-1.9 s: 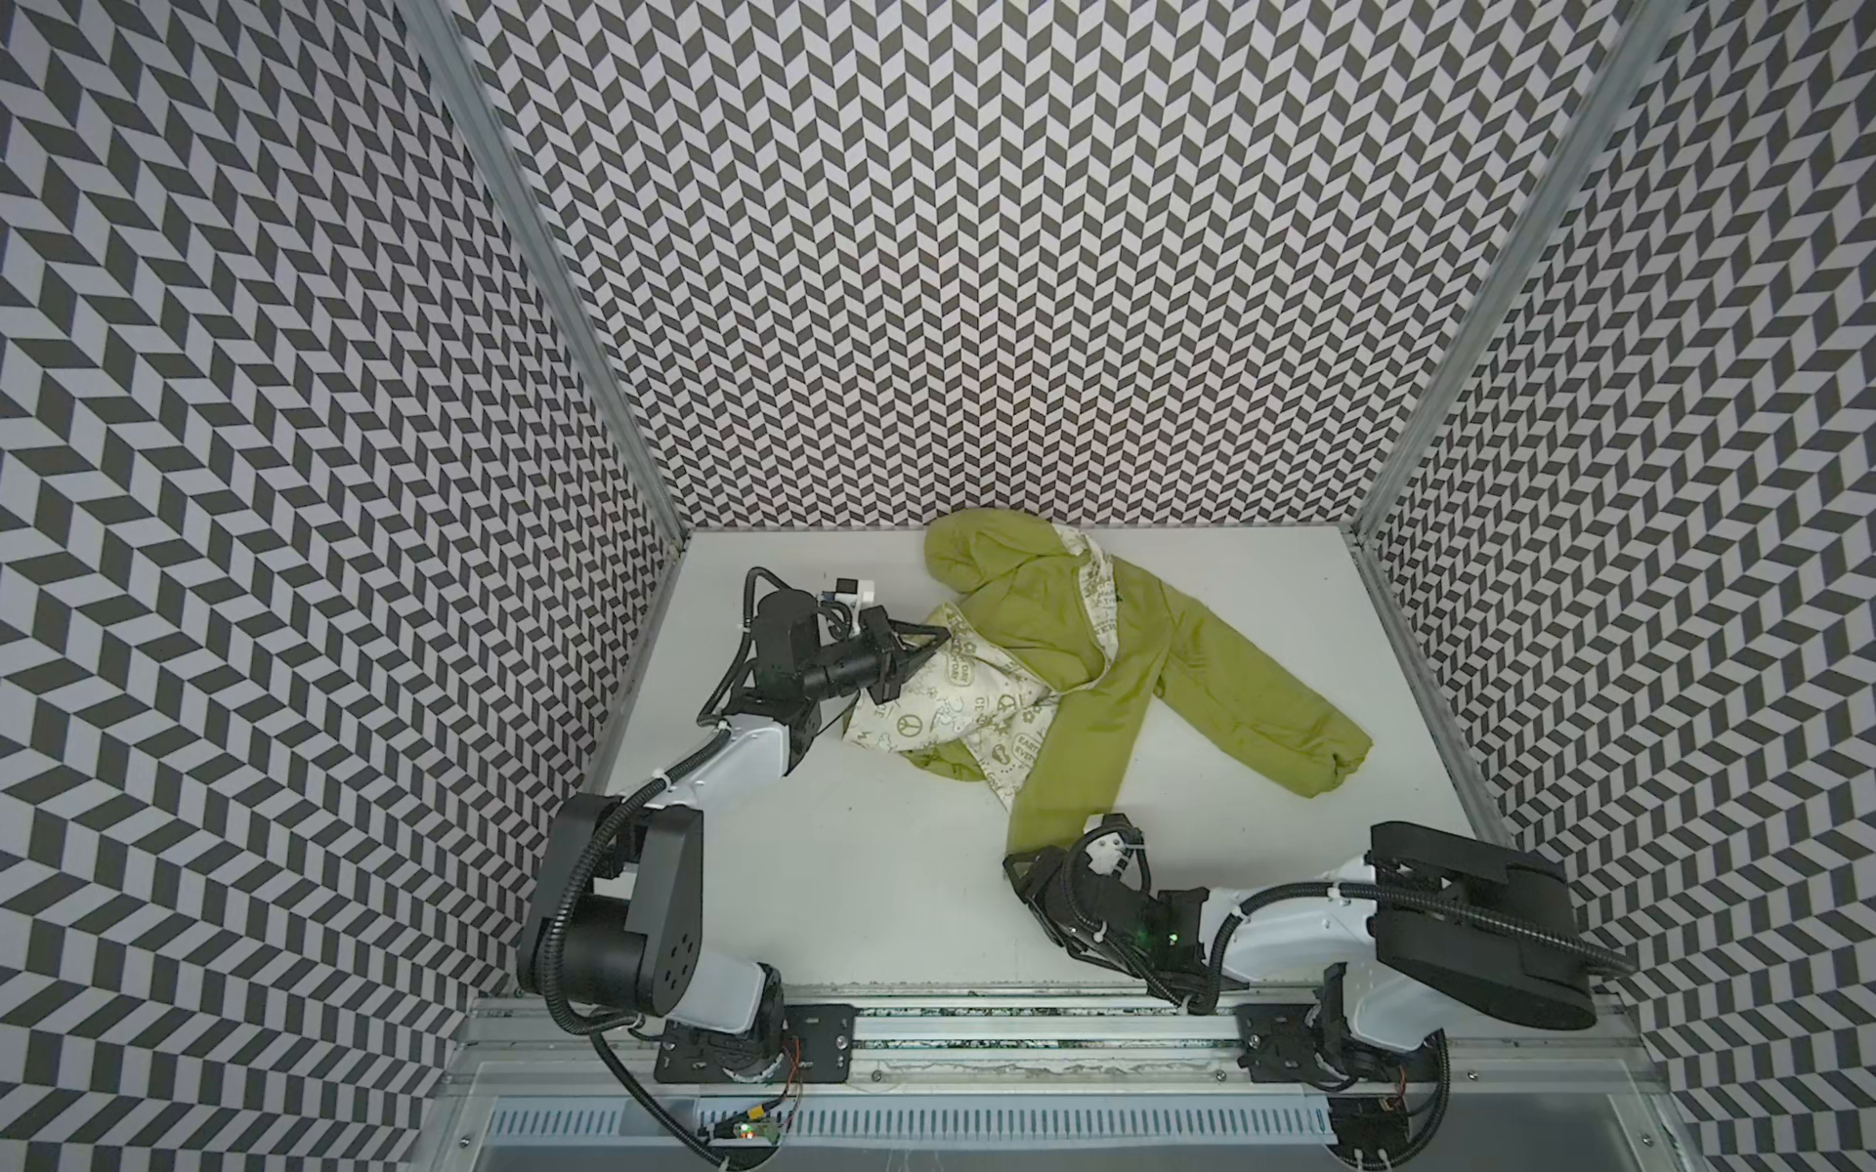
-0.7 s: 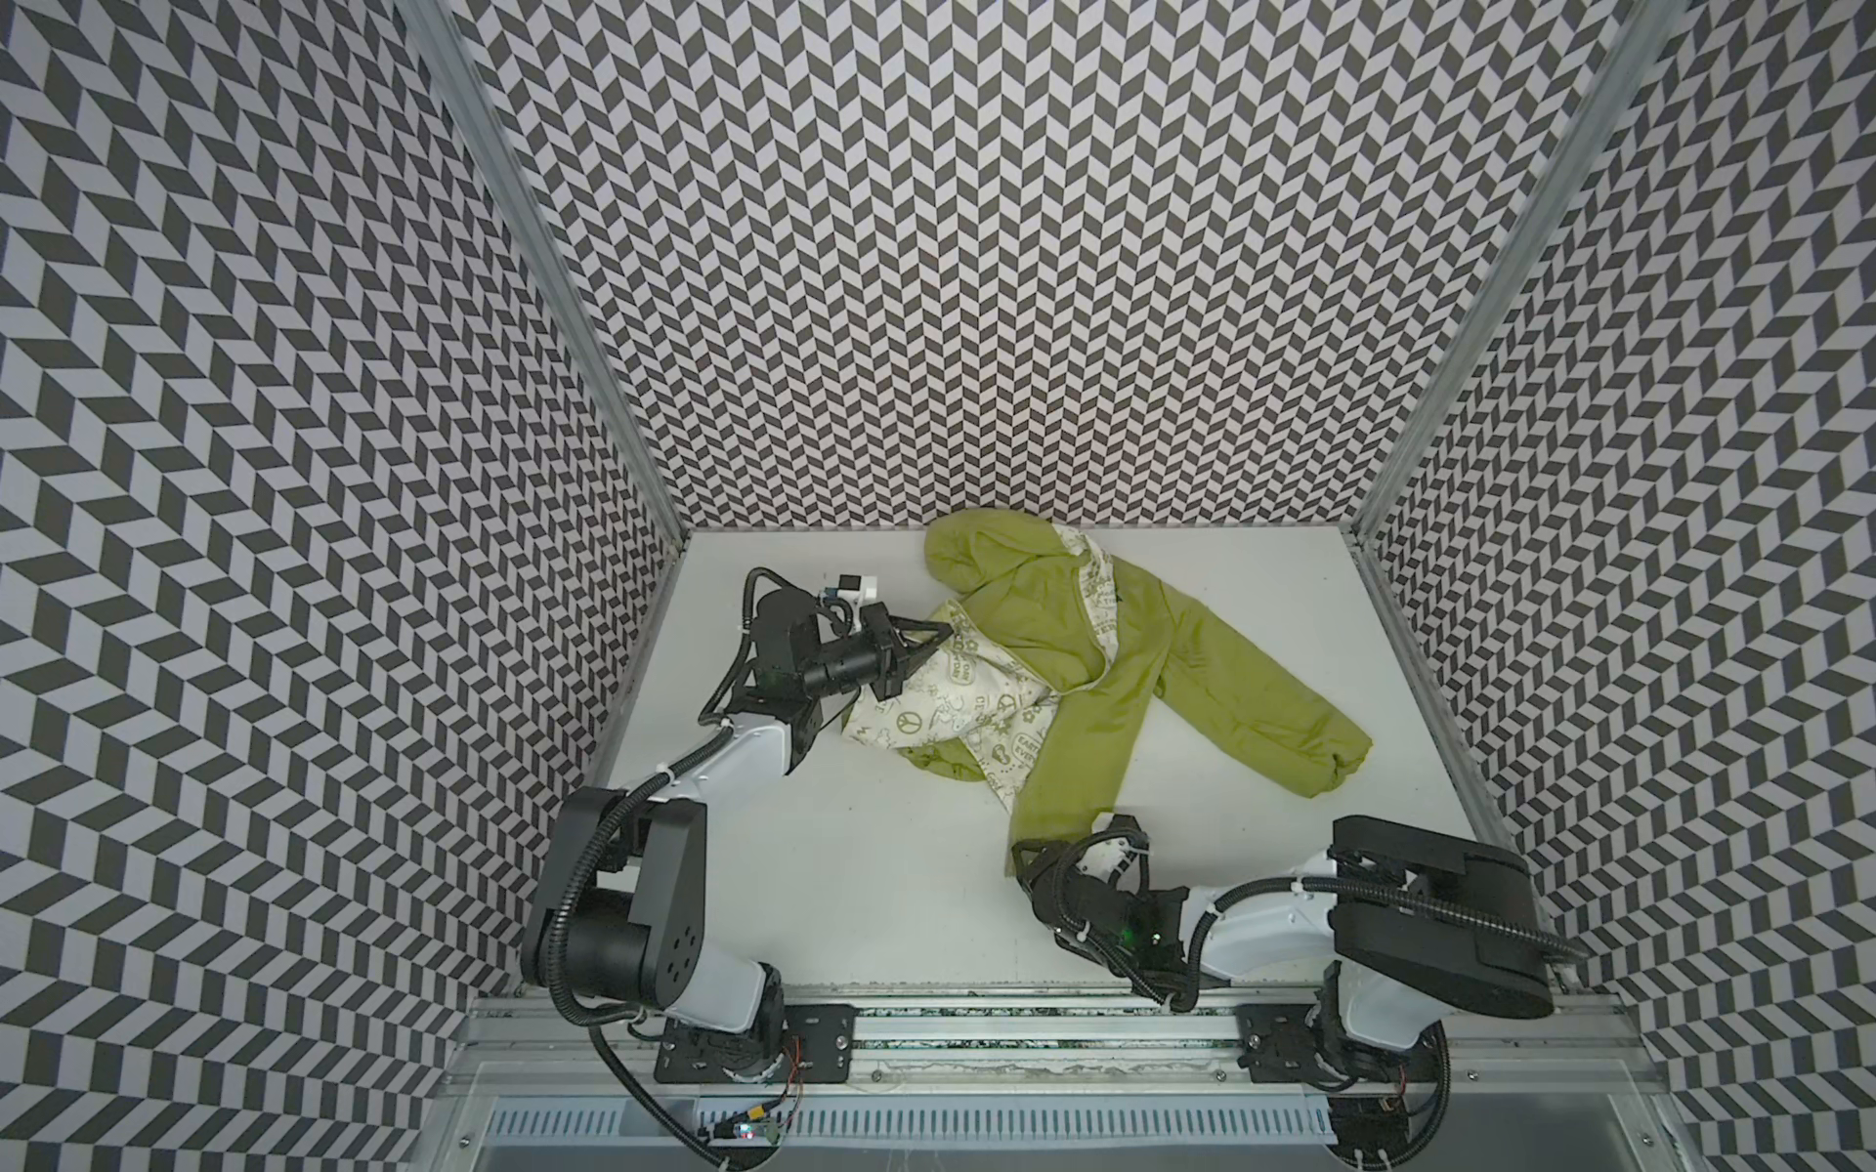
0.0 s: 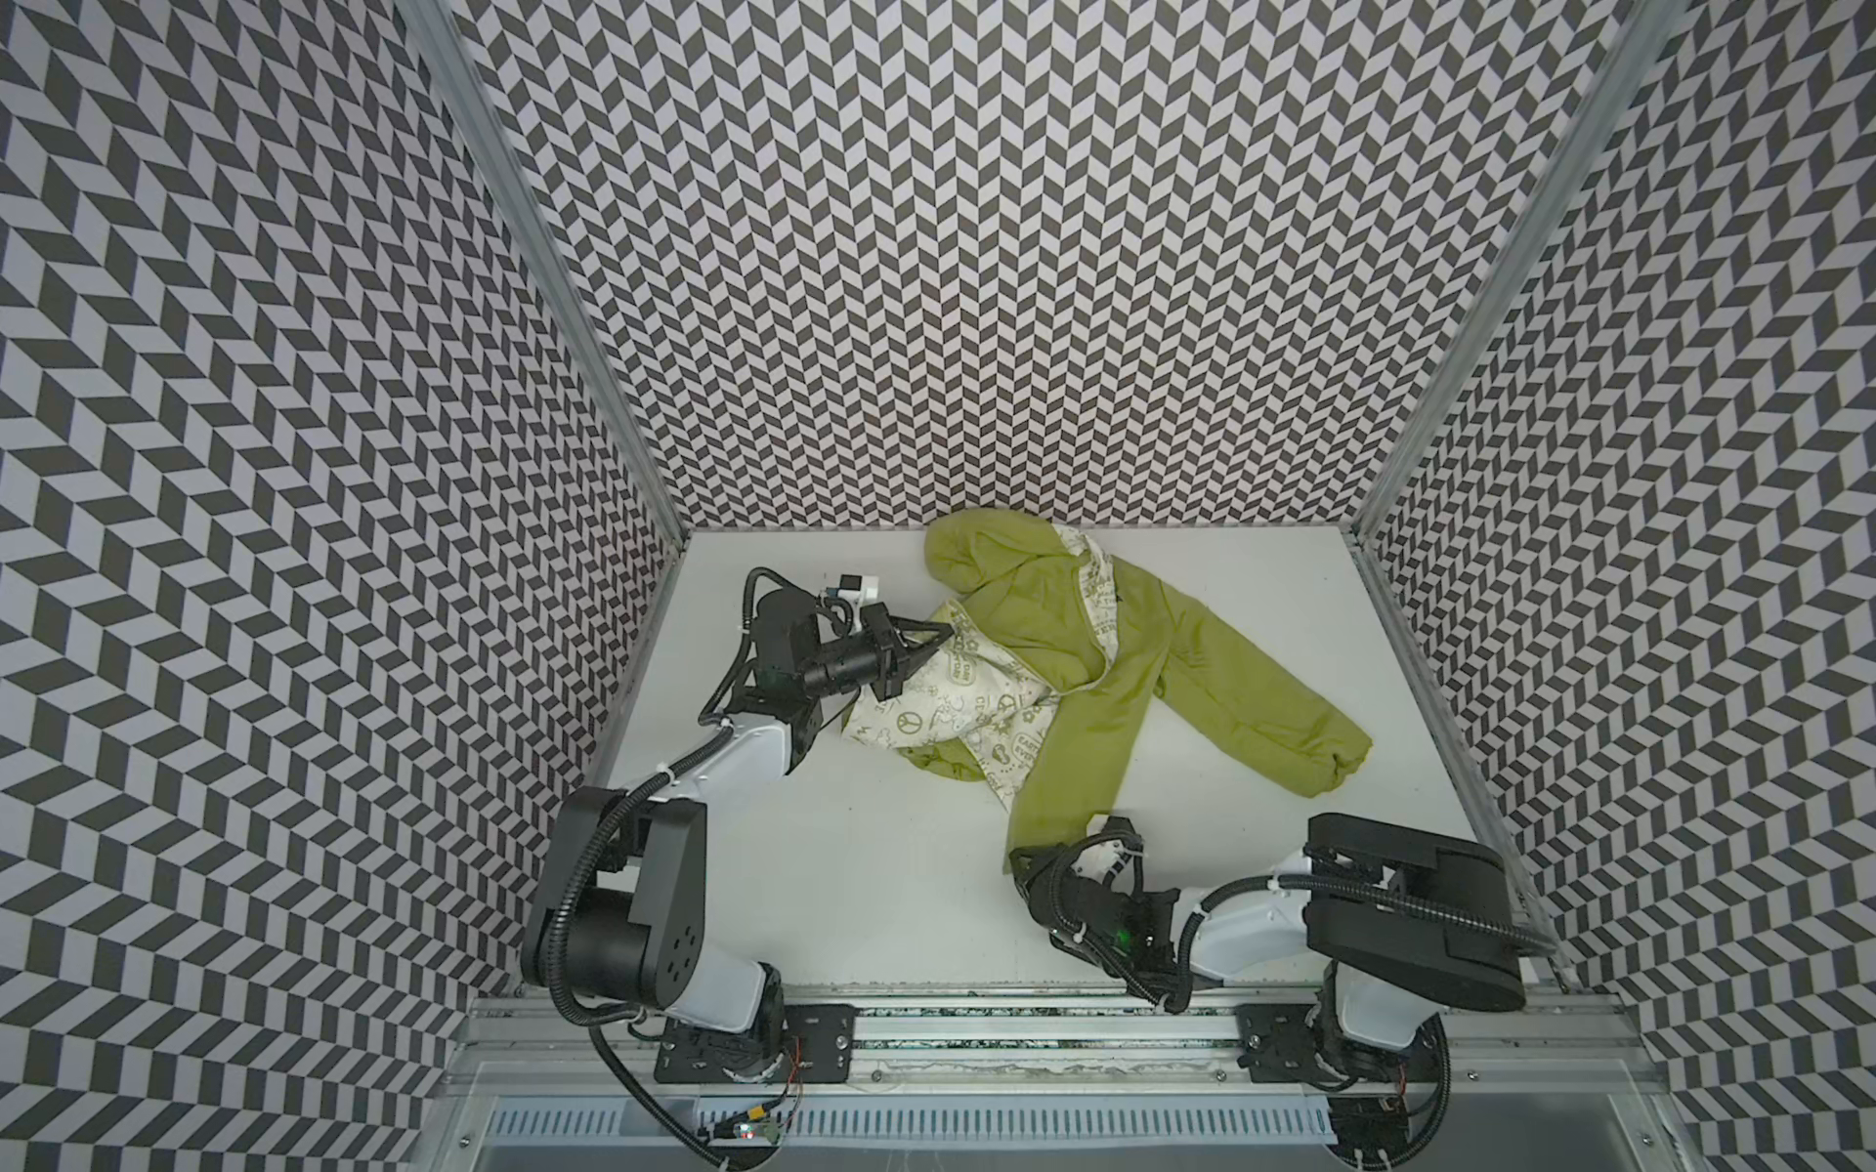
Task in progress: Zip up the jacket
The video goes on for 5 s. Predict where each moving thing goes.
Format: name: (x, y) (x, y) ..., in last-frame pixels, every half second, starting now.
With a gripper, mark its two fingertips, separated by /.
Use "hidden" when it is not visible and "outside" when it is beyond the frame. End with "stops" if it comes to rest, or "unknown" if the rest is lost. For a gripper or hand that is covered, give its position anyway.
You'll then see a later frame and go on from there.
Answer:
green jacket with patterned lining: (1091, 674) (1091, 668) (1096, 656) (1086, 646) (1077, 642) stops
robot's left gripper: (952, 630)/(952, 630) (954, 644)/(954, 644) (981, 639)/(982, 639) (999, 609)/(1000, 609) (994, 546)/(994, 546) (985, 510)/(985, 510) (997, 518)/(996, 518) (1014, 531)/(1014, 530) stops
robot's right gripper: (1014, 857)/(1017, 863) (1055, 839)/(1055, 839) (1140, 783)/(1140, 783) (1119, 697)/(1119, 697) (1047, 606)/(1047, 606) (1046, 530)/(1046, 530) stops

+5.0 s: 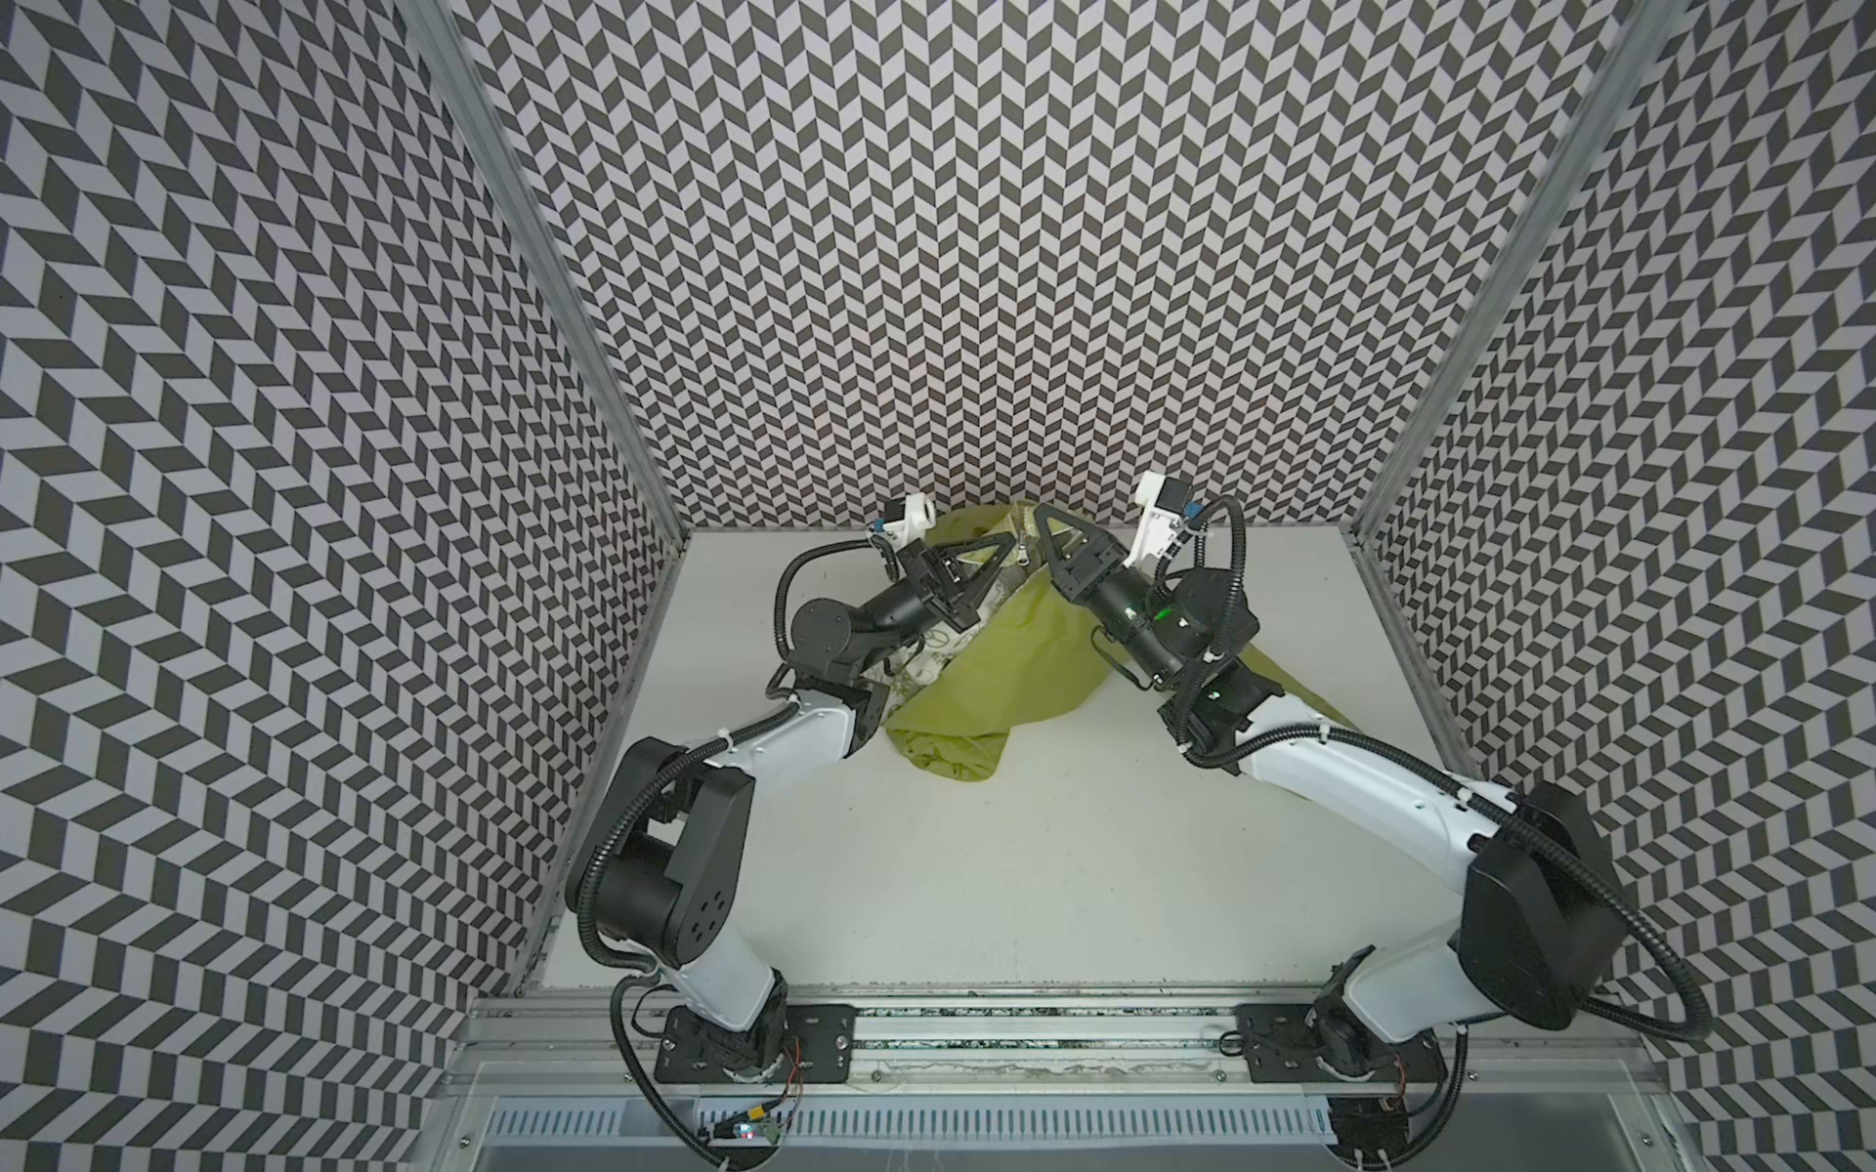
robot's left gripper: (1016, 539)/(1016, 538) (1016, 538)/(1016, 538) (1016, 538)/(1016, 538) (1016, 537)/(1016, 537) (1018, 534)/(1018, 534) (1021, 510)/(1020, 509) (1023, 494)/(1023, 494) stops
robot's right gripper: (1040, 517)/(1040, 517) (1041, 516)/(1041, 516) (1037, 519)/(1037, 519) (1033, 524)/(1033, 524) (1042, 531)/(1042, 531) (1046, 505)/(1046, 505) (1065, 489)/(1065, 489) (1067, 471)/(1067, 471) (1055, 478)/(1055, 478) stops

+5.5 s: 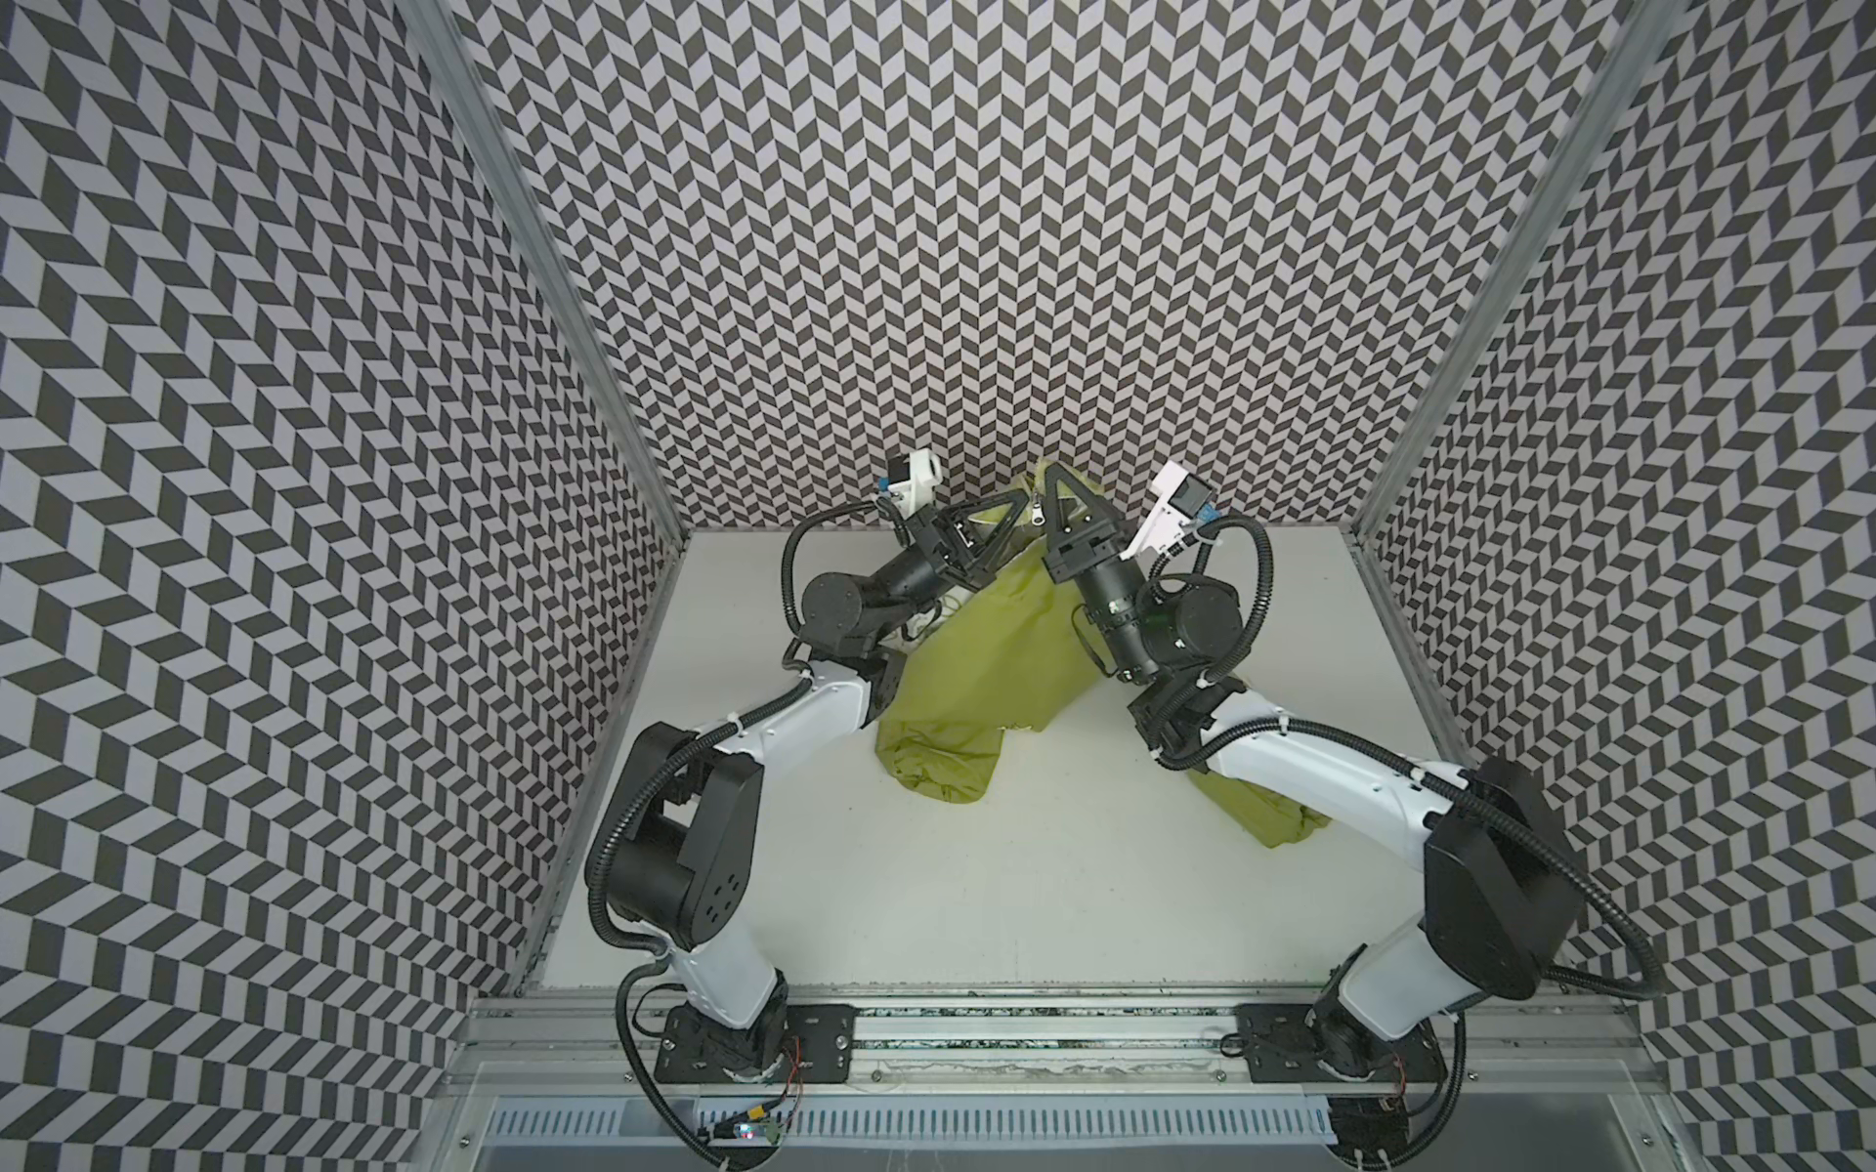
green jacket with patterned lining: (1061, 653) (1061, 653) (1061, 654) (1061, 656) (1061, 659) (1061, 662) (1061, 668) (1061, 664) (1078, 673) (1088, 682) (1088, 686)
robot's left gripper: (1029, 495)/(1029, 495) (1028, 494)/(1028, 494) (1024, 492)/(1024, 491) (1021, 484)/(1020, 484) (1023, 482)/(1023, 482) (1031, 480)/(1031, 480) (1035, 502)/(1035, 502) (1003, 483)/(1003, 483) (1004, 528)/(1004, 528) (1007, 644)/(1007, 644) (994, 701)/(994, 701)
robot's right gripper: (1056, 479)/(1056, 479) (1058, 477)/(1058, 477) (1055, 482)/(1055, 482) (1053, 490)/(1053, 490) (1056, 501)/(1056, 501) (1062, 508)/(1062, 508) (1064, 530)/(1064, 530) (1018, 634)/(1028, 633) (1084, 616)/(1111, 608) (1055, 684)/(1074, 670) (1001, 741)/(1018, 714)

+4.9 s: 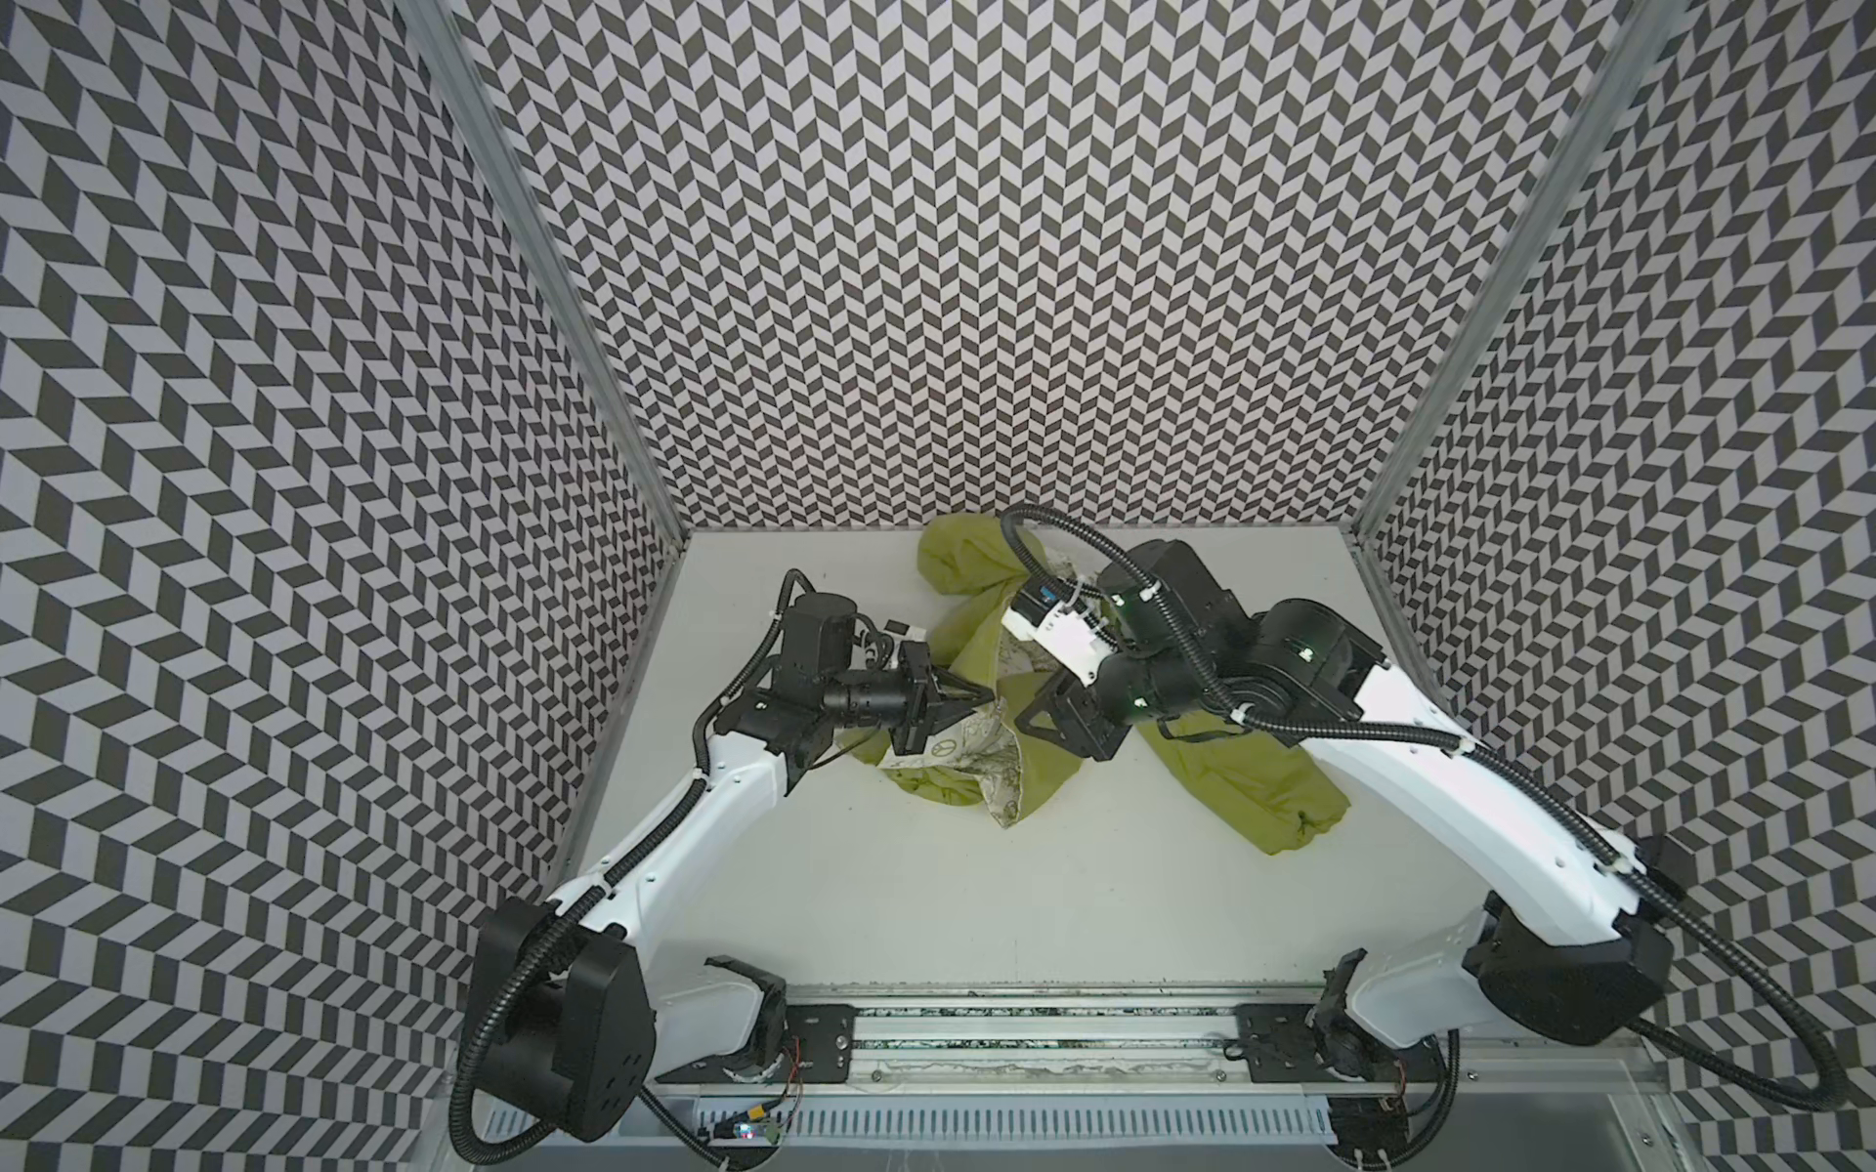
robot's left gripper: (995, 698)/(995, 698) (994, 708)/(994, 708) (995, 710)/(995, 709) (996, 710)/(996, 710) (995, 706)/(995, 705) (996, 706)/(996, 706) (994, 706)/(994, 706) (995, 710)/(995, 710) (993, 713)/(993, 713) (989, 727)/(999, 702) (961, 756)/(974, 725)
robot's right gripper: (1014, 728)/(1031, 705) (983, 766)/(1003, 729) (978, 754)/(994, 724) (977, 744)/(995, 714) (982, 734)/(996, 713) (990, 728)/(997, 718) (998, 723)/(998, 723) (1004, 710)/(1004, 710) (1003, 710)/(1003, 710) (996, 719)/(996, 719) (977, 731)/(978, 731)

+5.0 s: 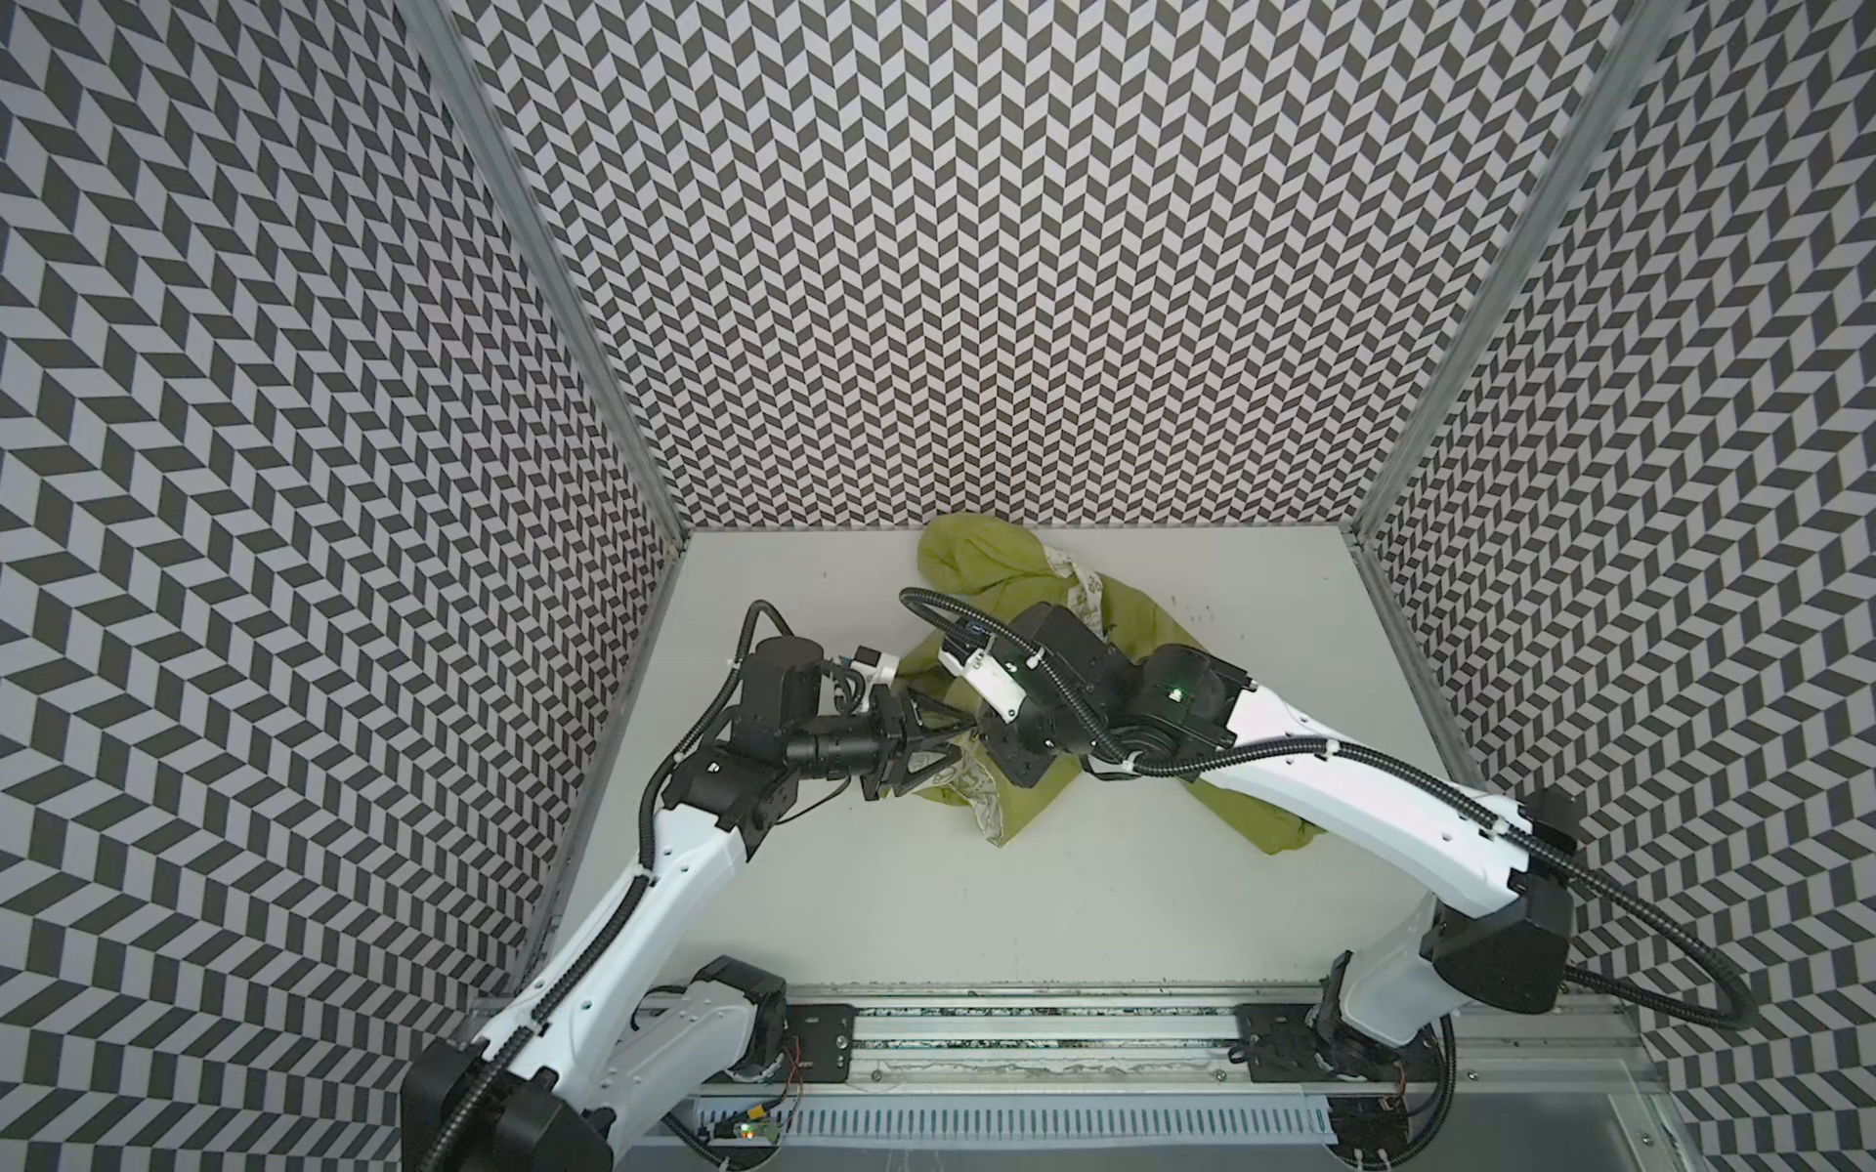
robot's left gripper: (963, 752)/(976, 722) (959, 777)/(979, 753) (971, 765)/(986, 755) (984, 748)/(984, 748) (966, 761)/(978, 753) (972, 744)/(988, 727) (969, 742)/(984, 725) (979, 739)/(981, 738) (916, 760)/(917, 759) (910, 775)/(911, 774) (880, 720)/(881, 719)
robot's right gripper: (979, 729)/(979, 729) (966, 741)/(966, 741) (970, 727)/(970, 727) (972, 723)/(972, 723) (979, 720)/(979, 720) (983, 723)/(983, 723) (987, 720)/(987, 720) (991, 719)/(991, 719) (1081, 617)/(1127, 614) (1072, 598)/(1118, 600) (1083, 553)/(1083, 553)

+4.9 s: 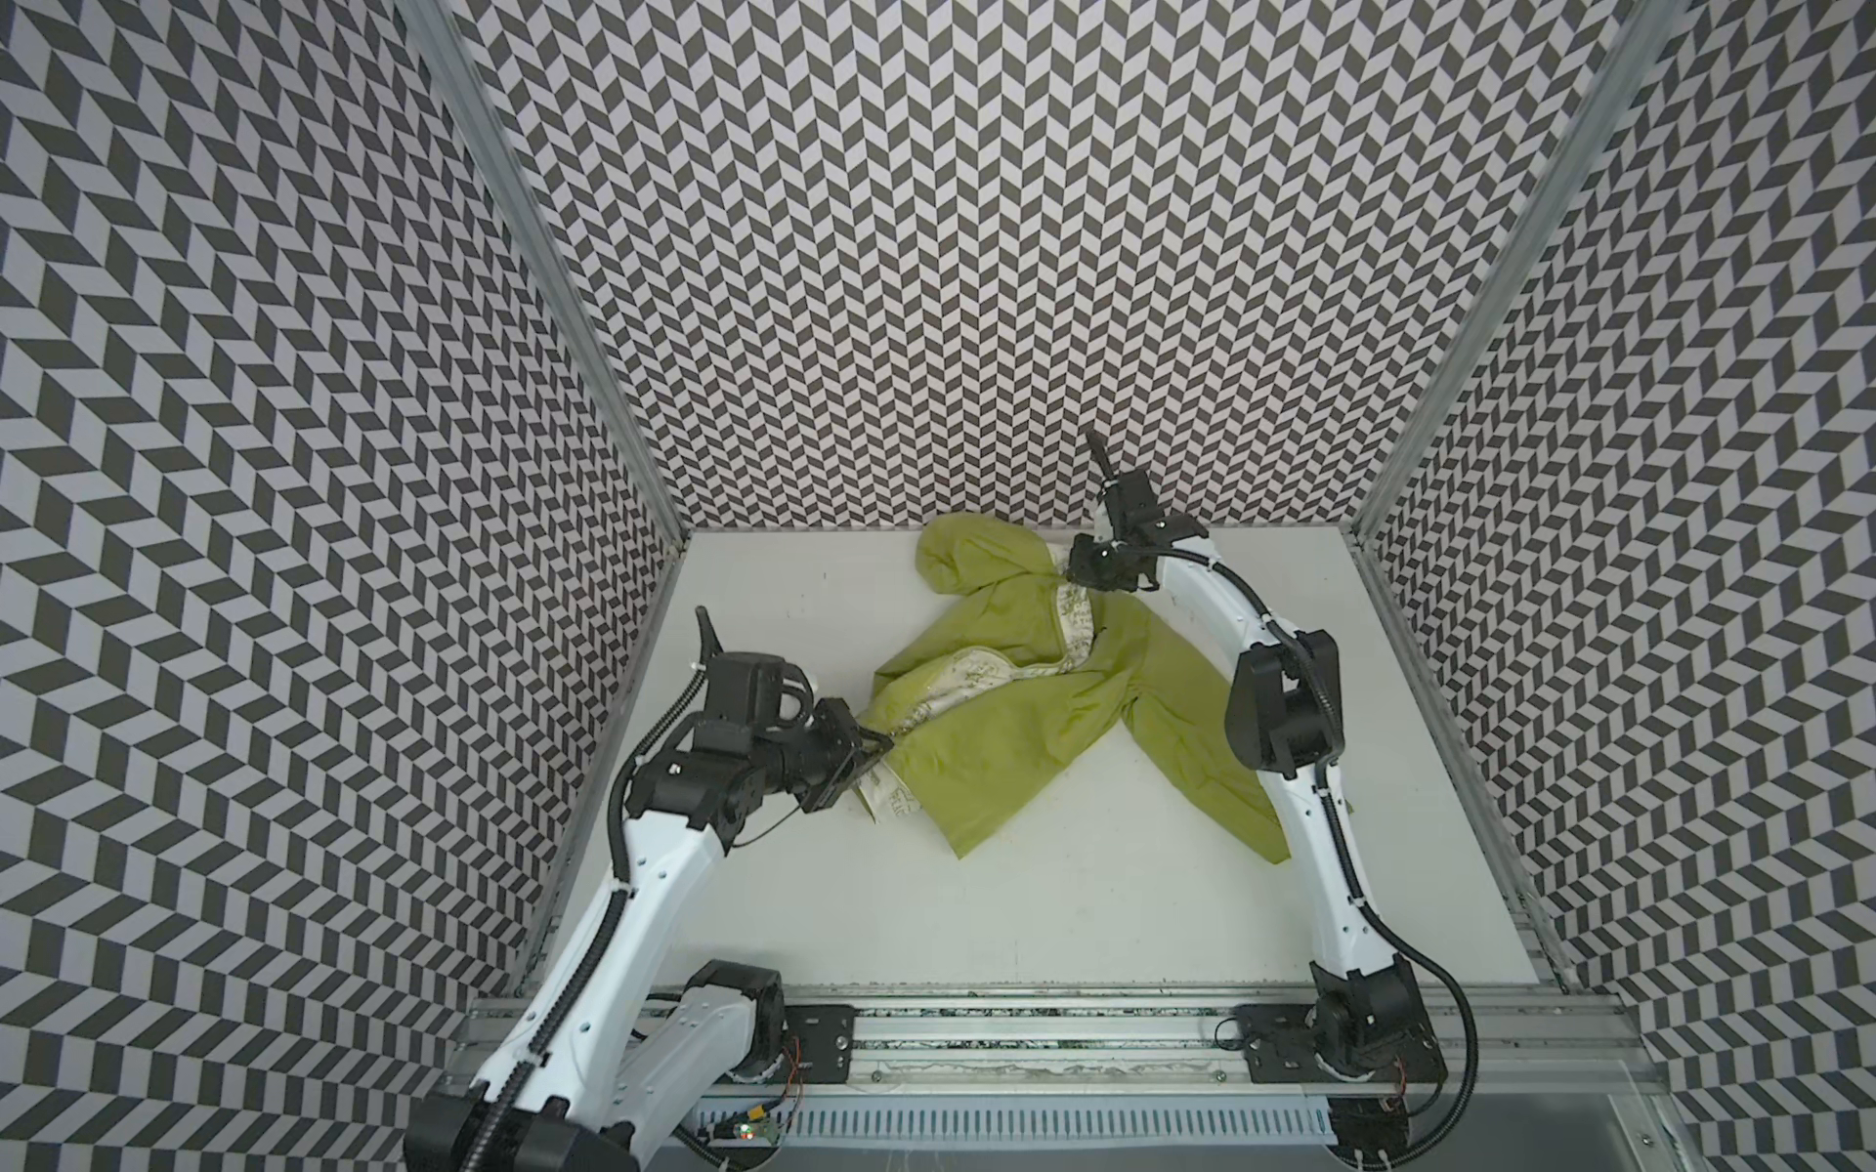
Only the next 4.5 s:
green jacket with patterned lining: (1079, 689) (1076, 568) (1128, 577) (1107, 701) (1086, 706) stops
robot's left gripper: (889, 743)/(890, 742) (847, 460)/(848, 459) (871, 533)/(872, 532) (875, 674)/(876, 673) (866, 663)/(867, 662) (874, 698)/(875, 697) (876, 699)/(877, 698) (874, 706)/(875, 705) (875, 722)/(876, 721) (875, 722)/(875, 721)
robot's right gripper: (1077, 565)/(1077, 565) (1223, 370)/(1223, 370) (1322, 435)/(1322, 435) (1278, 573)/(1279, 573) (1247, 615)/(1273, 631) (1169, 685)/(1202, 696) (1190, 726)/(1190, 726) (1206, 672)/(1232, 683) (1201, 709)/(1236, 722) (1222, 715)/(1222, 715)

